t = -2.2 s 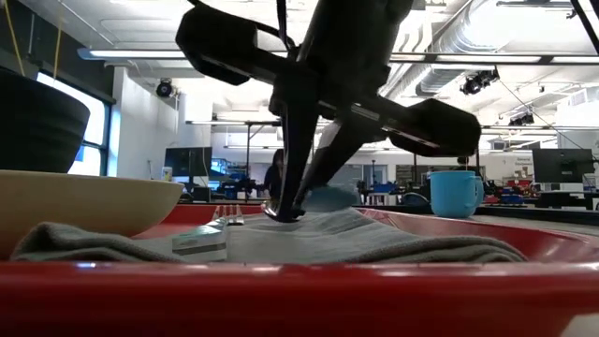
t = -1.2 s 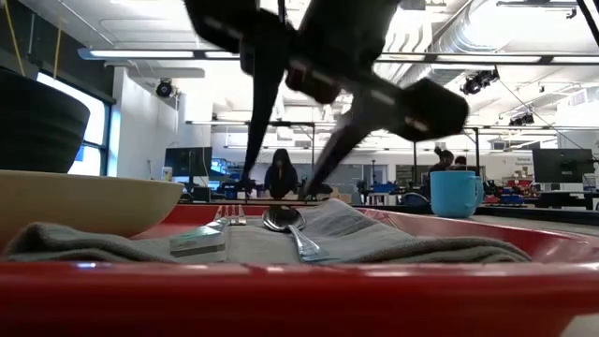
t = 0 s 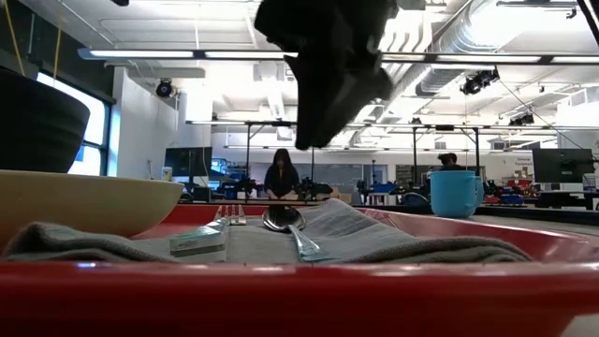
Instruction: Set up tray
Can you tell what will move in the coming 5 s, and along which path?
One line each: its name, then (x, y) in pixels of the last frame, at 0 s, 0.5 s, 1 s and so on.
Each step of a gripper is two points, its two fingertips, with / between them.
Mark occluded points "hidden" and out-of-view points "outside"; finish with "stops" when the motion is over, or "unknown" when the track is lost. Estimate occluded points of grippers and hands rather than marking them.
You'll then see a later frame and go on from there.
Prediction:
robot's left gripper: outside (161, 21)/(159, 18) (171, 44)/(171, 41) (167, 53)/(167, 51) (166, 55)/(165, 53) (166, 56)/(165, 55) (164, 59)/(163, 57) (164, 59)/(163, 57) (162, 62)/(161, 60) stops
robot's right gripper: (304, 148)/(317, 149) (245, 130)/(253, 131) (235, 162)/(240, 161) (220, 204)/(226, 202) (216, 220)/(221, 218) (260, 229)/(263, 225) (238, 202)/(242, 203) (216, 205)/(222, 207) (253, 232)/(257, 230) (264, 235)/(265, 235) (298, 203)/(300, 202)

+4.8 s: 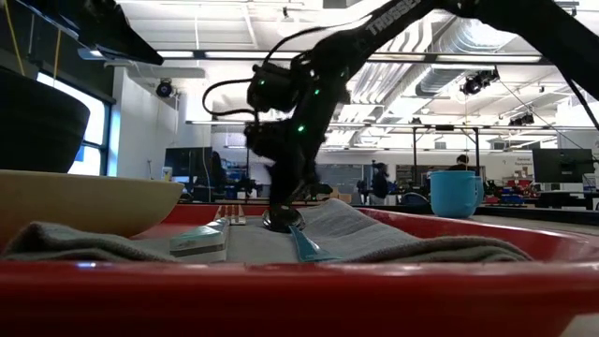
metal table knife: hidden (326, 179) (354, 149) (381, 140) (413, 142) (423, 160) (418, 190) (414, 220) (412, 232) stops
metal fork: (212, 233) (212, 233) (212, 233) (213, 233) (214, 232) (217, 232) (220, 231) (224, 230) stops
robot's left gripper: (162, 62)/(162, 60) (165, 58)/(164, 56) (172, 41)/(171, 40) (167, 34)/(165, 31) (165, 38)/(161, 35) (174, 9)/(171, 6) outside outside outside stops
robot's right gripper: (273, 216)/(274, 216) (325, 183)/(327, 183) (365, 136)/(369, 137) (364, 117)/(370, 120) (392, 108)/(402, 113) (408, 193)/(422, 197) (379, 235)/(395, 240) (381, 205)/(439, 222) (324, 197)/(358, 206) (306, 197)/(321, 202) (311, 226)/(353, 234)

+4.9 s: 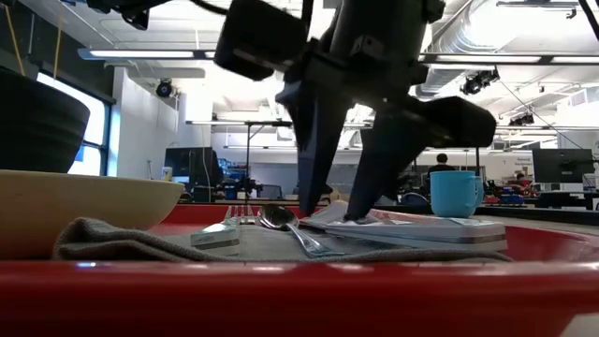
metal spoon: (295, 230) (295, 230) (299, 229) (299, 228) (297, 228) (296, 227) (302, 227) (302, 227) (312, 229) (322, 231) (332, 232)
metal table knife: (412, 232) (419, 234) (423, 233) (426, 194) (421, 229) (421, 238) (449, 161) (426, 161) (420, 188) (413, 215) (407, 242)
metal fork: (226, 229) (226, 230) (228, 231) (228, 231) (225, 231) (224, 230) (222, 235) (222, 235) (237, 234) (253, 232) (269, 231)
gray cloth napkin: (279, 241) (279, 241) (281, 241) (281, 240) (269, 241) (265, 242) (284, 241) (284, 240) (308, 240) (332, 240) (356, 240)
robot's left gripper: outside outside outside outside outside outside outside (165, 1)/outside stops
robot's right gripper: (310, 213)/(348, 222) (325, 241)/(349, 245) (336, 239)/(346, 241) (352, 206)/(355, 207) (355, 249)/(359, 249) (355, 243)/(360, 244) (367, 215)/(373, 216) (356, 204)/(361, 205) (338, 257)/(345, 259) (389, 234)/(396, 235) (346, 250)/(353, 252)

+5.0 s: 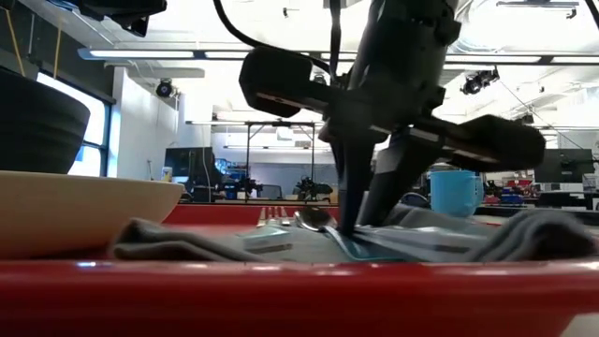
metal spoon: (332, 232) (272, 225) (260, 222) (256, 221) (249, 220) (248, 220) (252, 220) stops
metal table knife: (407, 242) (308, 233) (313, 229) (334, 228) (310, 226) (301, 225) (305, 225) stops
metal fork: (269, 231) (210, 226) (198, 223) (195, 223) (186, 223) stops
gray cloth napkin: (356, 240) (235, 240) (211, 240) (206, 240) (196, 241) stops
robot's left gripper: (164, 5)/(159, 1) (164, 5)/(159, 1) (164, 6)/(159, 2) (165, 5)/(159, 1) (165, 5)/(159, 1) (165, 5)/(159, 1) (165, 5)/(159, 1) (165, 5)/(159, 1) (164, 10)/(159, 6) outside (182, 2)/outside
robot's right gripper: (346, 250)/(353, 252) (280, 235)/(284, 237) (289, 211)/(293, 212) (309, 233)/(315, 235) (285, 227)/(291, 229) (287, 229)/(294, 232) (274, 225)/(305, 238) (277, 136)/(318, 159) (335, 166)/(350, 170) (325, 167)/(327, 168) (324, 169)/(324, 169)

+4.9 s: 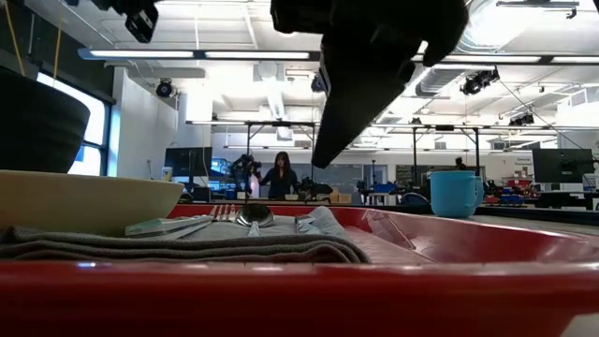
metal spoon: (255, 220) (255, 220) (255, 220) (255, 220) (255, 220) (255, 220) (255, 220) (255, 220) (260, 221) (281, 221) (302, 223)
metal table knife: (308, 226) (308, 226) (308, 226) (308, 226) (308, 226) (308, 226) (308, 226) (308, 226) (315, 227) (340, 229) (369, 229)
metal fork: (185, 224) (185, 224) (185, 224) (185, 224) (185, 224) (185, 224) (185, 224) (185, 224) (192, 224) (218, 224) (251, 225)
gray cloth napkin: (196, 241) (196, 241) (196, 241) (196, 241) (196, 241) (196, 241) (196, 241) (196, 241) (200, 241) (231, 240) (286, 239)
robot's right gripper: (316, 164)/(316, 164) (350, 220)/(350, 220) (347, 222)/(347, 222) (340, 219)/(340, 219) (342, 221)/(342, 221) (346, 239)/(346, 239) (295, 166)/(295, 166) (309, 211)/(309, 211) (323, 237)/(323, 237) (365, 255)/(365, 255) (358, 182)/(358, 182)

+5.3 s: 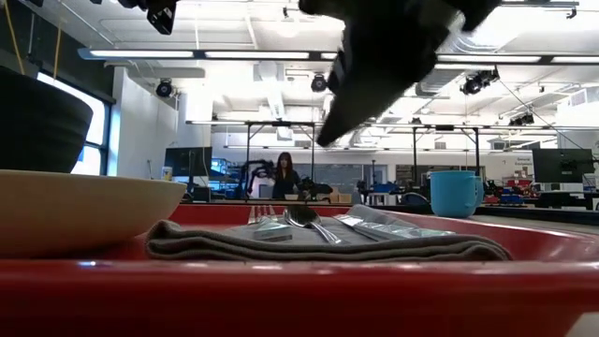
metal spoon: (312, 224) (312, 224) (312, 224) (312, 224) (312, 224) (309, 225) (296, 226) stops
metal table knife: (384, 229) (384, 229) (384, 229) (384, 229) (384, 229) (380, 230) (363, 231) (360, 231) stops
metal fork: (269, 226) (269, 226) (269, 226) (269, 226) (269, 226) (264, 226) (242, 228) (238, 228) (234, 228) stops
gray cloth napkin: (323, 239) (323, 239) (323, 239) (323, 239) (323, 239) (316, 239) (287, 241) (280, 240) (273, 240) (268, 240) (268, 240)
robot's right gripper: (323, 144)/(323, 144) (291, 184)/(291, 184) (285, 205)/(285, 205) (289, 230)/(289, 230) (276, 218)/(276, 218) (292, 232)/(292, 232) (269, 255)/(269, 255) (271, 183)/(271, 183) (341, 117)/(341, 117) (424, 125)/(430, 123) (451, 140)/(461, 139)

